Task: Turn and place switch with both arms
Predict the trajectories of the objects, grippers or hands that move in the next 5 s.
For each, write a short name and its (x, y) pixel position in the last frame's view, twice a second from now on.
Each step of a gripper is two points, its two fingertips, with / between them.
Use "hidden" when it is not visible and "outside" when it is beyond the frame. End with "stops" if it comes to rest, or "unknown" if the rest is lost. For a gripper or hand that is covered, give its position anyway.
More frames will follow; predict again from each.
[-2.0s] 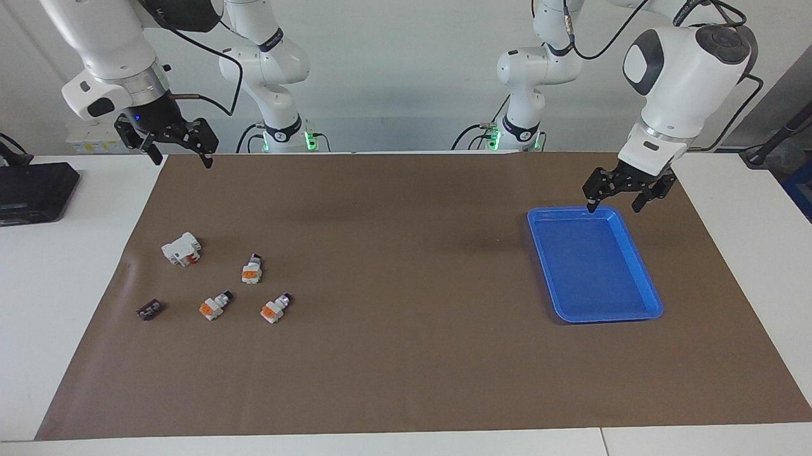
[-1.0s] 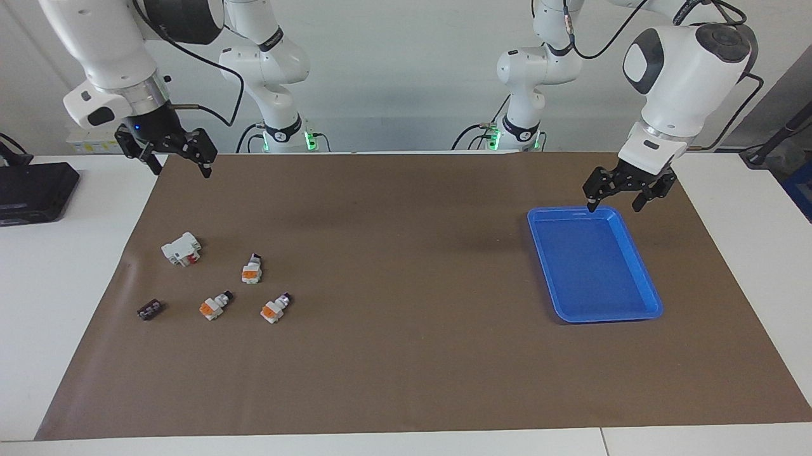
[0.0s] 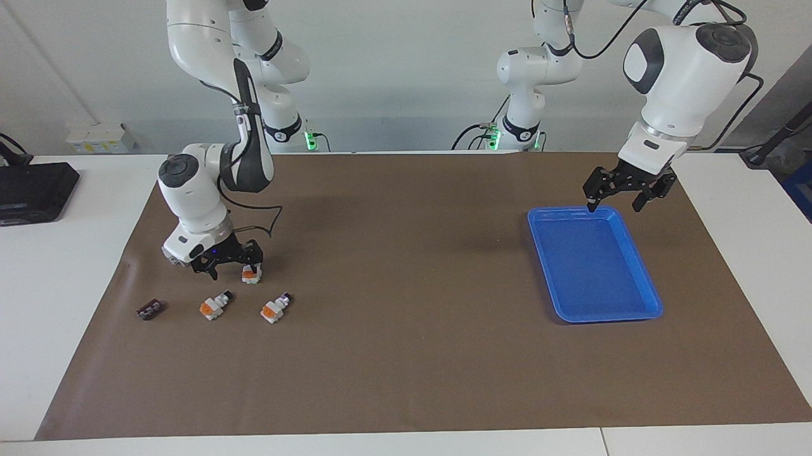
white and orange rotary switch: (252, 270) (252, 270) (252, 270) (251, 270) (252, 266) (291, 250) (338, 245) (405, 223) (446, 223) (485, 218) (487, 211)
robot's left gripper: (593, 209)/(635, 208) (593, 209)/(635, 208) (593, 209)/(635, 208) (593, 209)/(635, 208) (593, 209)/(635, 208) (593, 209)/(635, 208) (593, 209)/(635, 208) (590, 208)/(632, 207) (539, 200)/(577, 200) (516, 195)/(546, 198) (508, 195)/(531, 205)
robot's right gripper: (217, 278)/(254, 272) (227, 279)/(262, 274) (235, 280)/(268, 274) (240, 282)/(260, 279) (245, 277)/(260, 276) (279, 262)/(289, 270) (333, 253)/(336, 266) (401, 228)/(404, 242) (438, 227)/(440, 240) (480, 225)/(483, 239) (481, 219)/(485, 232)

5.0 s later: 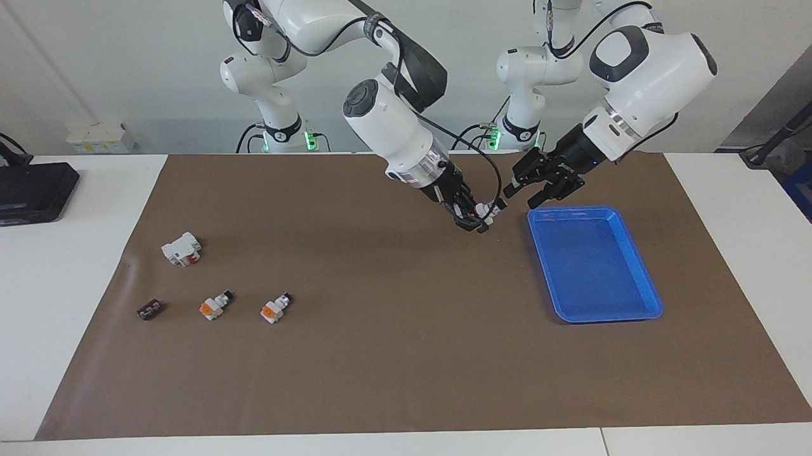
robot's left gripper: (508, 195)/(530, 205) (505, 194)/(524, 205) (503, 192)/(517, 203) (496, 188)/(510, 200) (493, 189)/(502, 197) (493, 190)/(497, 194) (492, 191)/(495, 194) (491, 192)/(494, 194) (490, 192)/(493, 193) (491, 192)/(493, 192) (495, 197)/(495, 194)

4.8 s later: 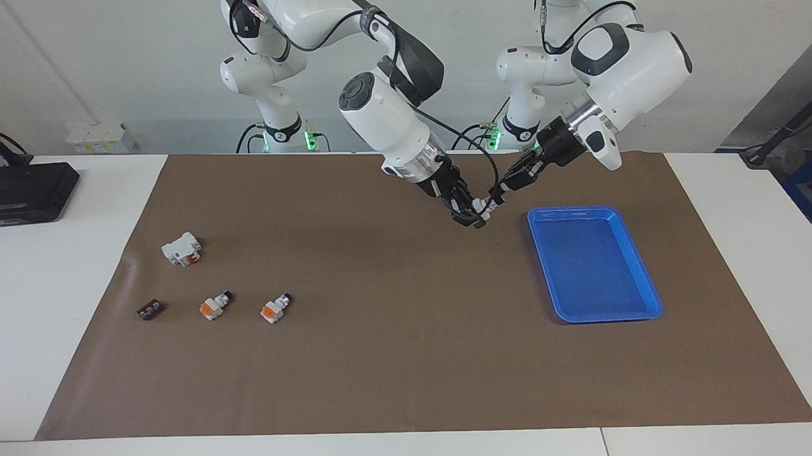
white and orange rotary switch: (483, 206) (486, 208) (486, 209) (486, 209) (492, 212) (499, 216) (515, 225) (559, 236) (596, 244) (607, 244) (613, 244)
robot's left gripper: (493, 195)/(494, 193) (497, 199)/(497, 196) (499, 200)/(498, 197) (499, 200)/(498, 198) (506, 205)/(505, 202) (512, 208)/(511, 205) (532, 214)/(531, 212) (573, 226)/(572, 223) (611, 234)/(613, 232) (618, 236)/(620, 235) (621, 236)/(624, 236)
robot's right gripper: (477, 212)/(481, 226) (478, 214)/(482, 227) (478, 214)/(482, 228) (478, 214)/(483, 228) (476, 207)/(482, 227) (471, 196)/(481, 226) (471, 196)/(482, 225) (453, 202)/(469, 228) (375, 217)/(411, 227) (250, 214)/(295, 219) (188, 197)/(230, 210)

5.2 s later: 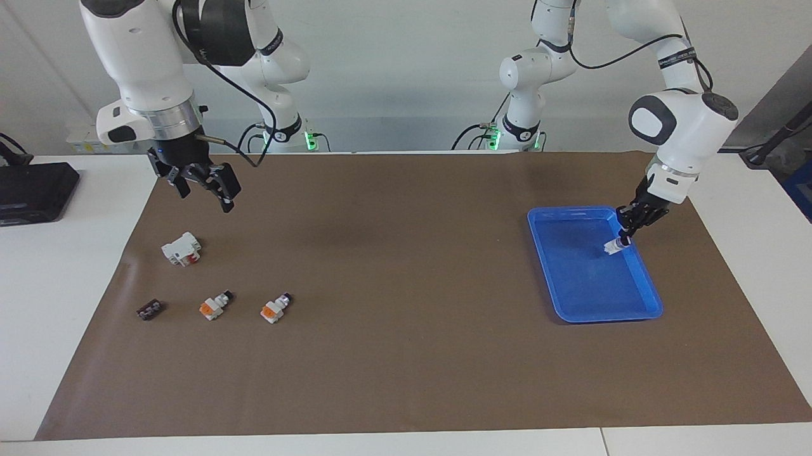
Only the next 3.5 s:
robot's left gripper: (624, 236)/(628, 236) (627, 235)/(630, 235) (628, 233)/(631, 234) (626, 232)/(653, 232) (608, 236)/(643, 239) (563, 218)/(602, 221) (582, 190)/(627, 192) (595, 190)/(639, 188)
robot's right gripper: (187, 196)/(227, 209) (190, 192)/(233, 203) (177, 188)/(223, 194) (179, 182)/(224, 188) (182, 164)/(227, 169) stops

